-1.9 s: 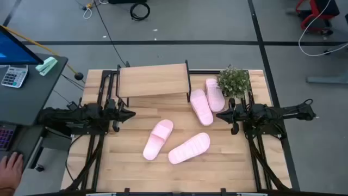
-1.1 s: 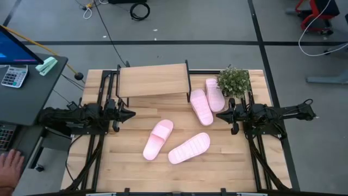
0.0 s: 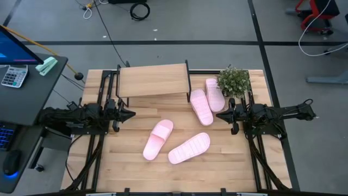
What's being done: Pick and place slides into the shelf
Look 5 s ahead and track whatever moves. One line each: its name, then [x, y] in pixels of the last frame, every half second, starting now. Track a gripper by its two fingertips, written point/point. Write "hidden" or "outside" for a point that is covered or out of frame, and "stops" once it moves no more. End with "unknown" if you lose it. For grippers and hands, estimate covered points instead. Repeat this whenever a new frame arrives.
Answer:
robot's right gripper: [216, 116]/[216, 115] [216, 116]/[216, 115] [216, 116]/[216, 115] [216, 116]/[216, 115] [216, 116]/[216, 115] [216, 116]/[216, 115] [216, 116]/[216, 115] [216, 116]/[216, 115] [216, 116]/[216, 115] [216, 113]/[216, 112] [220, 104]/[220, 104]

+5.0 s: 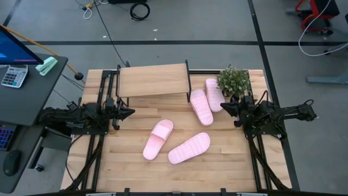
robot's left gripper: [135, 111]/[135, 111] [136, 109]/[136, 110] [142, 100]/[142, 101] [147, 101]/[147, 102] [147, 101]/[147, 102] [147, 101]/[147, 101] [147, 100]/[147, 102] [143, 104]/[142, 108] [133, 107]/[132, 112] [132, 109]/[131, 113] [131, 109]/[130, 114]
robot's right gripper: [220, 104]/[220, 104] [214, 97]/[214, 96] [212, 89]/[212, 88] [206, 93]/[207, 92] [201, 99]/[201, 98] [186, 110]/[186, 108] [174, 109]/[175, 106] [165, 111]/[166, 109] [163, 120]/[165, 118] [161, 127]/[164, 124] [160, 131]/[164, 127]

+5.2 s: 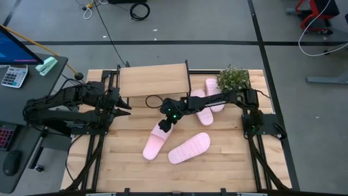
pink slide sandal: [158, 139] [158, 139] [158, 139] [156, 141] [155, 142] [156, 136] [159, 120] [162, 104] [166, 90] [164, 78] [151, 69]
robot's left gripper: [131, 109]/[131, 114] [131, 109]/[131, 114] [131, 109]/[131, 114] [131, 109]/[130, 113] [131, 109]/[130, 113] [131, 108]/[131, 113] [131, 109]/[130, 113] [133, 107]/[132, 111] [133, 83]/[135, 88] [145, 70]/[148, 75] [139, 64]/[142, 69]
robot's right gripper: [160, 129]/[164, 124] [161, 129]/[166, 124] [162, 132]/[167, 127] [159, 137]/[163, 133] [161, 135]/[161, 134] [160, 135]/[160, 135] [164, 127]/[164, 127] [169, 97]/[169, 97] [176, 84]/[176, 84] [174, 69]/[174, 69] [163, 62]/[162, 62]

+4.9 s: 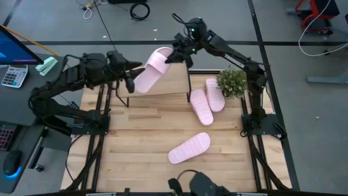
pink slide sandal: [153, 69] [144, 70] [143, 70] [143, 57] [141, 50] [141, 54] [139, 58] [139, 56] [133, 50] [132, 55] [132, 61]
robot's left gripper: [142, 64]/[145, 69] [132, 71]/[134, 76] [121, 75]/[125, 80] [108, 69]/[114, 72] [117, 67]/[122, 66] [118, 67]/[124, 67] [121, 68]/[127, 68] [123, 64]/[125, 64] [120, 62]/[121, 61] [119, 68]/[120, 66] [129, 77]/[130, 75]
robot's right gripper: [165, 62]/[165, 62] [156, 61]/[156, 61] [154, 62]/[154, 61] [156, 50]/[156, 50] [155, 45]/[155, 45] [154, 48]/[154, 48] [152, 52]/[152, 52] [152, 52]/[151, 50] [157, 46]/[156, 41] [174, 35]/[175, 29] [175, 42]/[176, 37]

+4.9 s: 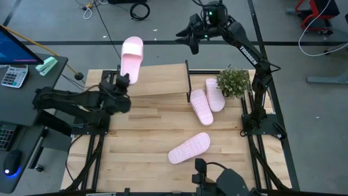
pink slide sandal: [132, 60] [131, 64] [131, 68] [131, 70] [130, 72] [130, 74] [130, 75] [129, 75] stops
robot's left gripper: [127, 76]/[128, 74] [128, 78]/[129, 76] [127, 82]/[129, 80] [126, 85]/[124, 83] [129, 85]/[128, 84] [129, 86]/[128, 85] [128, 87]/[127, 85] [127, 88]/[126, 86] [127, 88]/[126, 85] [126, 89]/[125, 84] [125, 87]/[123, 82]
robot's right gripper: [175, 41]/[176, 36] [173, 49]/[173, 44] [171, 52]/[171, 47] [169, 49]/[169, 45] [166, 51]/[166, 46] [164, 53]/[165, 48] stops

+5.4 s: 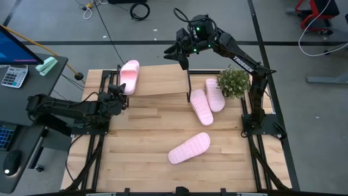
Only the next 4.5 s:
robot's left gripper: [127, 89]/[125, 84] [129, 92]/[128, 86] [128, 92]/[126, 85] [129, 97]/[129, 90] [131, 102]/[132, 92] [133, 101]/[132, 90] [132, 98]/[130, 87] [130, 95]/[128, 85] stops

